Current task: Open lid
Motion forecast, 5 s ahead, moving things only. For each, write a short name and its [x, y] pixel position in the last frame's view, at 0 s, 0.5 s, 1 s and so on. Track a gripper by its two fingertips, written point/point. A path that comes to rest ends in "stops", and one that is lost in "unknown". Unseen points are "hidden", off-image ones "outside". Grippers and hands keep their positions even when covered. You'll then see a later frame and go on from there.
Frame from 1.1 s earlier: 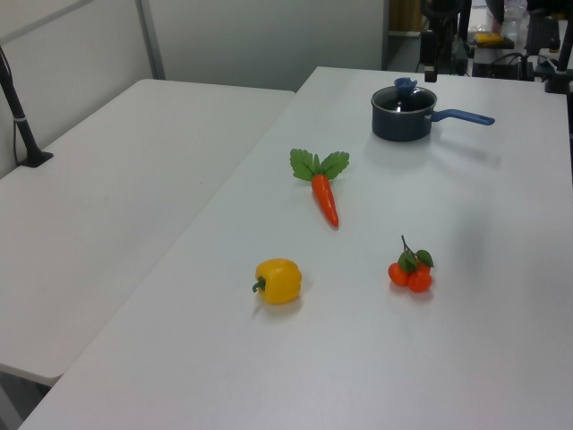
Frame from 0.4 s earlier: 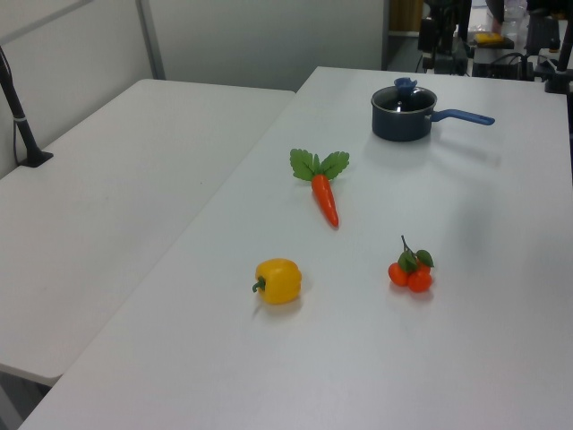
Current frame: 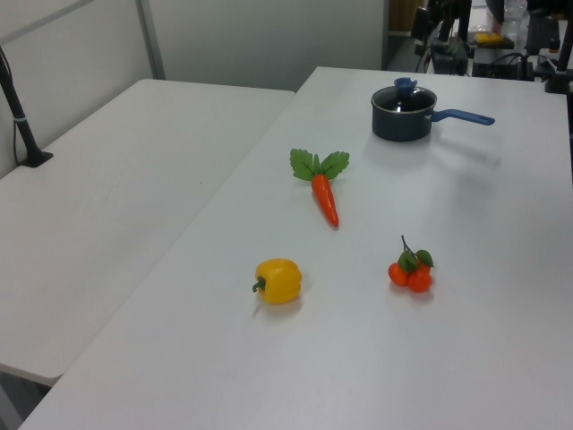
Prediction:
glass lid with blue knob: [404, 97] [404, 97] [404, 97] [404, 97] [404, 97] [404, 97] [405, 91] [398, 98] [393, 139] [389, 176] [380, 189]
gripper: [442, 41]/[420, 55] [441, 46]/[416, 54] [428, 66]/[404, 75] [420, 77]/[397, 86] [417, 80]/[395, 88] [411, 83]/[397, 89] [412, 78]/[397, 84] [408, 75]/[393, 81] [396, 124]/[385, 133] [392, 160]/[383, 171] [381, 171]/[372, 182]

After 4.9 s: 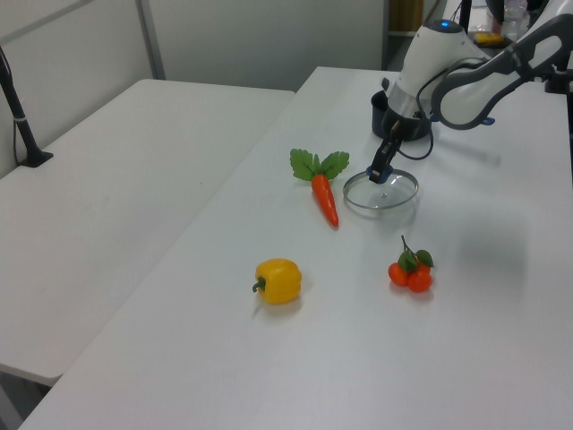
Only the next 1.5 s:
gripper: [382, 169]/[373, 180] [379, 175]/[371, 188] [383, 163]/[371, 182] [405, 107]/[392, 127]

